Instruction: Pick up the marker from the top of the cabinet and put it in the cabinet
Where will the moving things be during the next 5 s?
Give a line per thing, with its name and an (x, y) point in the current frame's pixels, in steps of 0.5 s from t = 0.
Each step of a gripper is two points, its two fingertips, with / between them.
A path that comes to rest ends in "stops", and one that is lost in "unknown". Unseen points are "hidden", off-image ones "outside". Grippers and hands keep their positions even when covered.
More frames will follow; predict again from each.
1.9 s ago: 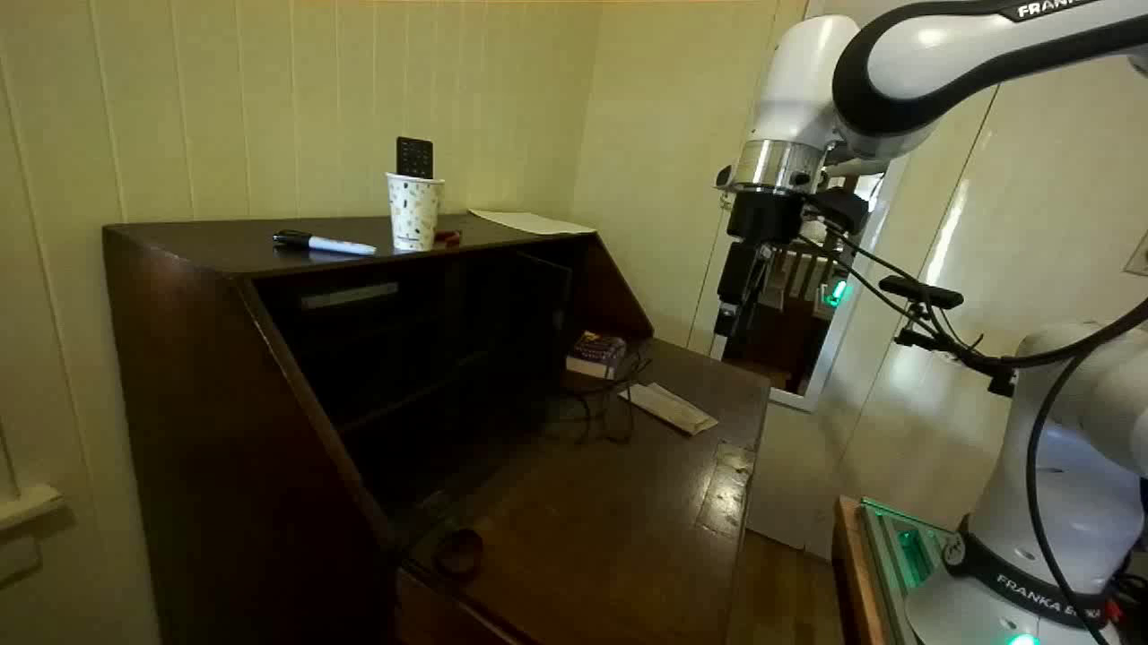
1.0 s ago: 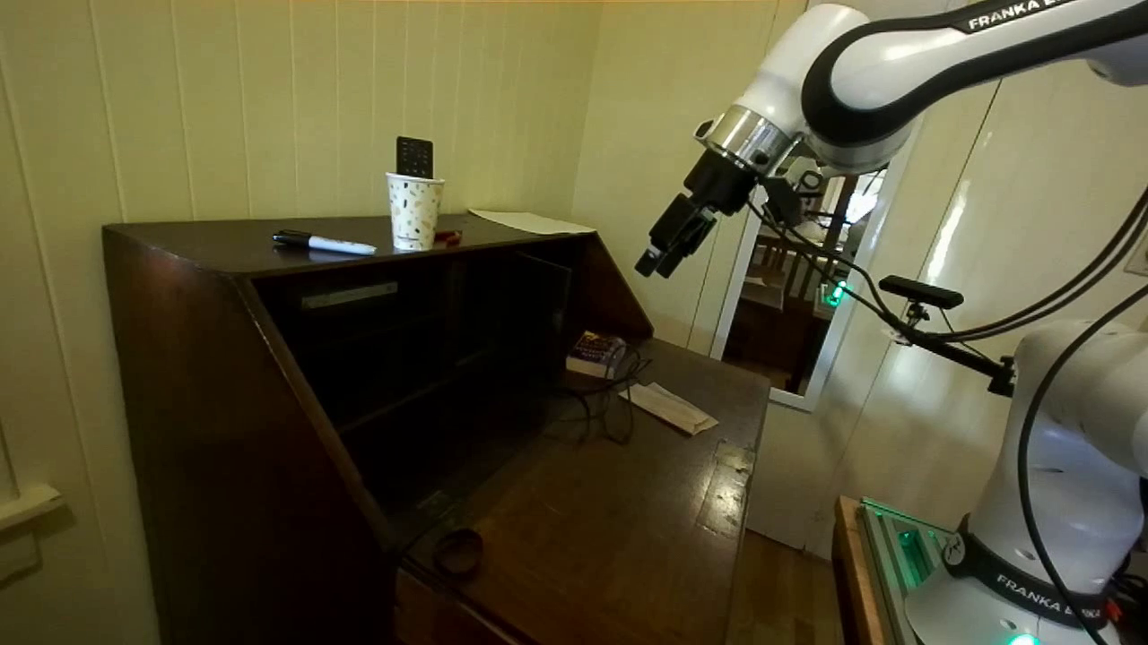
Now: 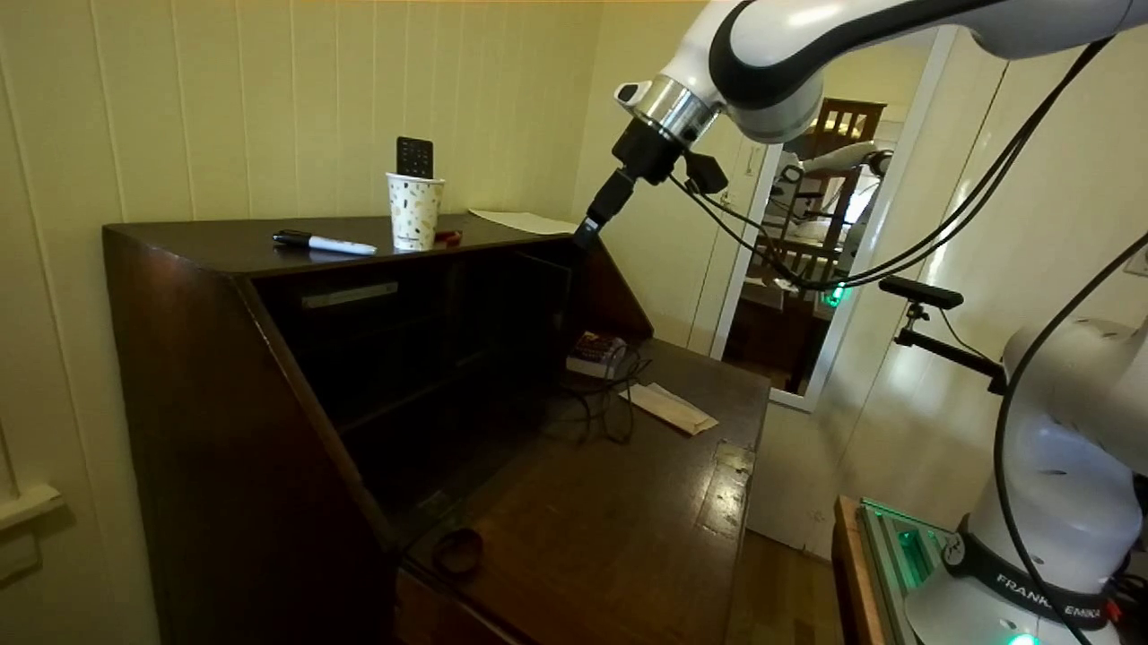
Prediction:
marker with black cap: (325, 244) (325, 244) (325, 244) (325, 244) (325, 244) (325, 244) (325, 244) (325, 244) (324, 244) (325, 235) (332, 209)
gripper: (584, 238)/(576, 244) (510, 183)/(493, 180) (447, 165)/(439, 162) (437, 181)/(426, 182) (427, 204)/(416, 211) (400, 217)/(388, 232) (369, 223)/(352, 240) (352, 223)/(331, 235) (357, 232)/(335, 240) (349, 245)/(341, 248) (352, 224)/(346, 225)

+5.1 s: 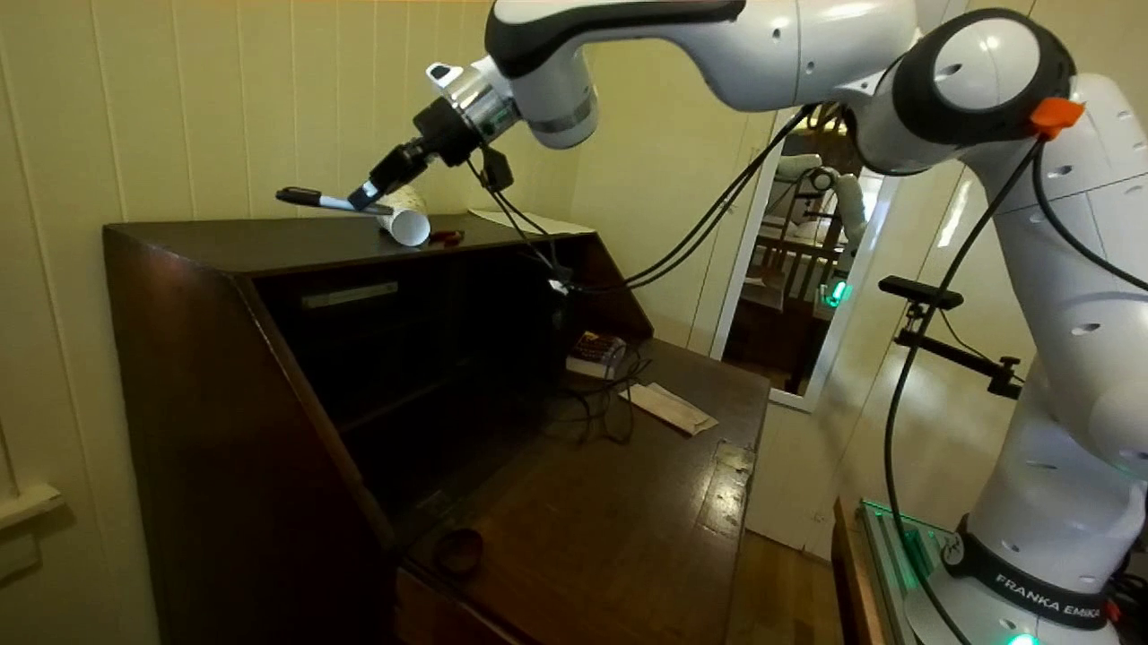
marker with black cap: (334, 202) (477, 202) (561, 229) (566, 278) (553, 289) (540, 300) (521, 310) (482, 315) (441, 324) (415, 326) (393, 324)
gripper: (361, 207)/(357, 207) (500, 204)/(505, 200) (581, 227)/(582, 226) (583, 280)/(579, 281) (552, 282)/(547, 278) (548, 309)/(543, 303) (545, 316)/(540, 311) (509, 328)/(503, 325) (459, 329)/(451, 327) (433, 329)/(425, 328) (410, 328)/(402, 328)

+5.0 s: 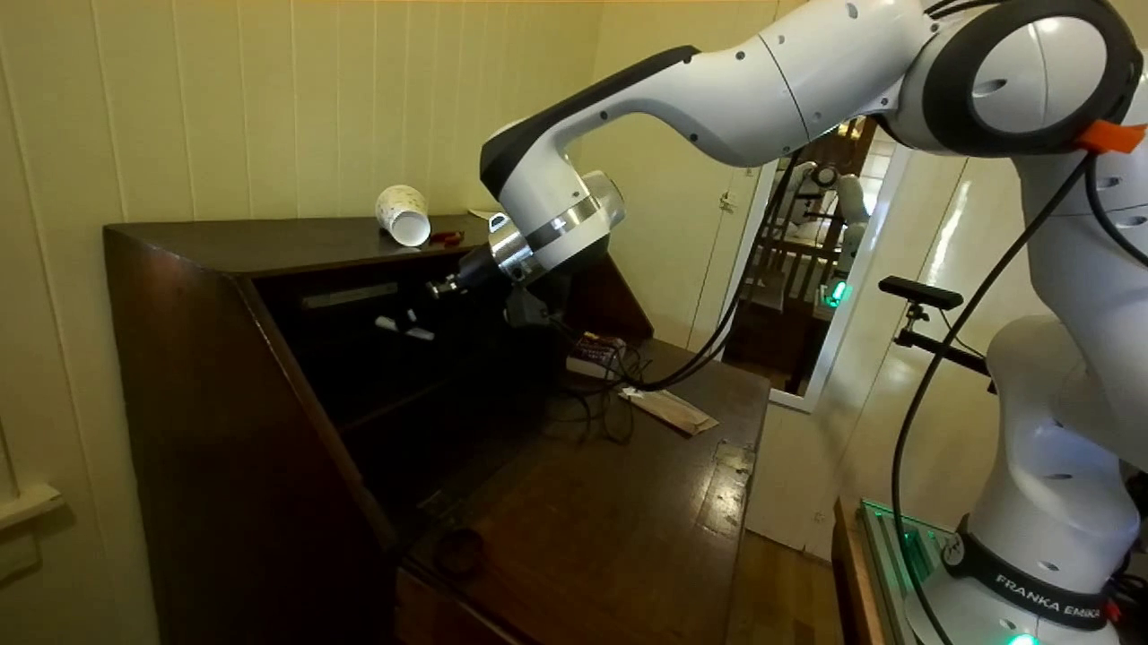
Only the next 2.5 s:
marker with black cap: (393, 324) (386, 324) (367, 322) (349, 323) (337, 324) (337, 324)
gripper: (410, 328)/(402, 328) (402, 326)/(394, 327) (385, 328)/(377, 329) (364, 323)/(356, 325) (360, 320)/(342, 323) (383, 303)/(351, 305)

